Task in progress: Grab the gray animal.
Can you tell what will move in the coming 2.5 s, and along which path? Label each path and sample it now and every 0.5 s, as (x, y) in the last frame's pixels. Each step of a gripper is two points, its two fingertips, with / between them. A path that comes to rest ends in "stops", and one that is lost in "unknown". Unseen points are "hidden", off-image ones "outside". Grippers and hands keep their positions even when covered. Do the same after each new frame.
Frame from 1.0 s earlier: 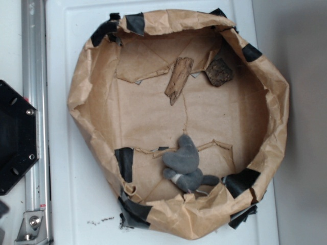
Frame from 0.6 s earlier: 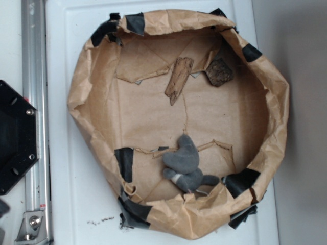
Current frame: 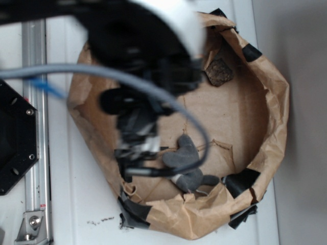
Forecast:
robot's right gripper: (147, 75)/(139, 145) (171, 77)/(163, 142) (197, 87)/(184, 145) (219, 123)/(187, 163) (197, 141)/(162, 178) (204, 154)/(176, 189)

